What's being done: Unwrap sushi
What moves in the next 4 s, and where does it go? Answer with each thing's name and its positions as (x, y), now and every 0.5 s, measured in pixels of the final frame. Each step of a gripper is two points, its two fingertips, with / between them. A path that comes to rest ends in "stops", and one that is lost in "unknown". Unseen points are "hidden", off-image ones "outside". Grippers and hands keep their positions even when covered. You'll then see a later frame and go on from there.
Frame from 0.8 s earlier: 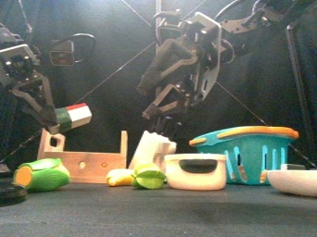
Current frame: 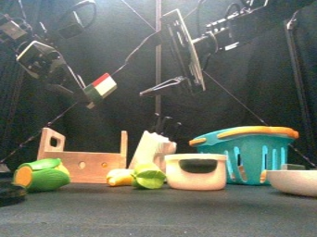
red and white toy sushi: (100, 89) (111, 87) (125, 89) (130, 92) (131, 93) (132, 95) (132, 96) (131, 98) (128, 102)
dark green seaweed wrap: (93, 94) (103, 92) (117, 95) (122, 97) (123, 99) (124, 100) (125, 101) (130, 100) (139, 96)
left gripper: (90, 106)/(88, 94) (101, 105)/(98, 93) (114, 108)/(111, 95) (119, 110)/(116, 97) (120, 111)/(117, 98) (120, 112)/(117, 99) (120, 112)/(117, 99) (119, 114)/(116, 101) (114, 117)/(111, 104)
right gripper: (126, 62)/(140, 94) (120, 60)/(136, 94) (114, 71)/(132, 103) (110, 78)/(128, 111) (111, 83)/(128, 111) (113, 89)/(131, 109) (115, 93)/(133, 107) (119, 93)/(138, 105) (128, 90)/(146, 102)

